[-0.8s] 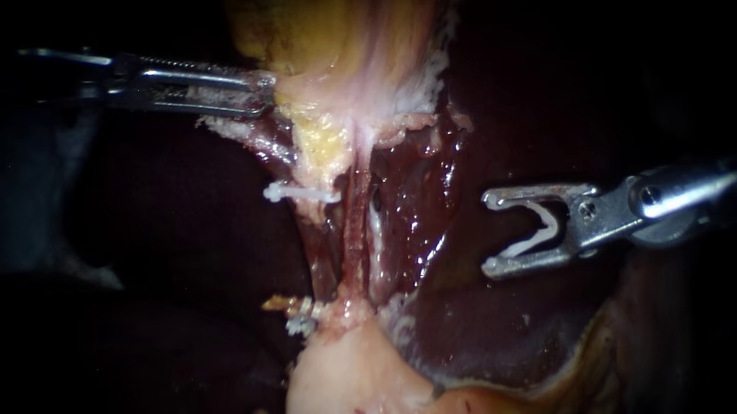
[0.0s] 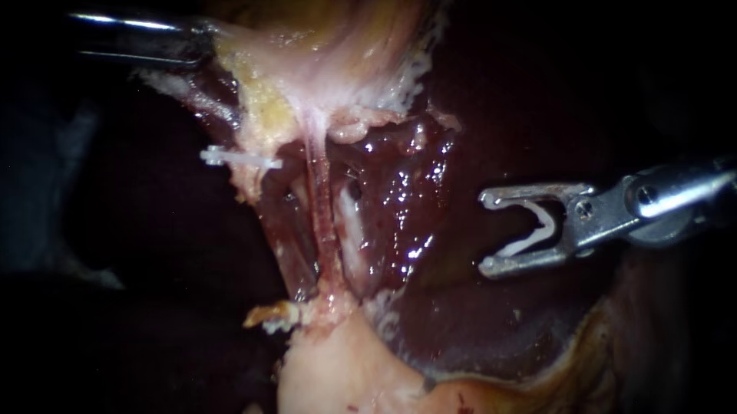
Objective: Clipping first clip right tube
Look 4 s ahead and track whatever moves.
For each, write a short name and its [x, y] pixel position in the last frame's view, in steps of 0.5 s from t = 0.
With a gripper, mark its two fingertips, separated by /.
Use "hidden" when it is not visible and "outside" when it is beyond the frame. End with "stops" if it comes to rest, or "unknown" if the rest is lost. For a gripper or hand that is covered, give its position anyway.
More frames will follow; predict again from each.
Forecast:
white surgical clip: [531, 228] [472, 261] [428, 275] [388, 285] [355, 285] [333, 284] [328, 302] [333, 322] [318, 305]
left gripper: [225, 34]/[219, 58] [230, 41]/[223, 64] [232, 43]/[225, 67] [233, 44]/[226, 68] [234, 45]/[227, 69] stops
right gripper: [483, 198]/[481, 268] [421, 232]/[418, 305] [382, 250]/[378, 316] [343, 262]/[340, 322] [310, 263]/[304, 323] [288, 262]/[280, 323] [282, 281]/[279, 339] [282, 301]/[284, 363] [269, 306]/[271, 322]

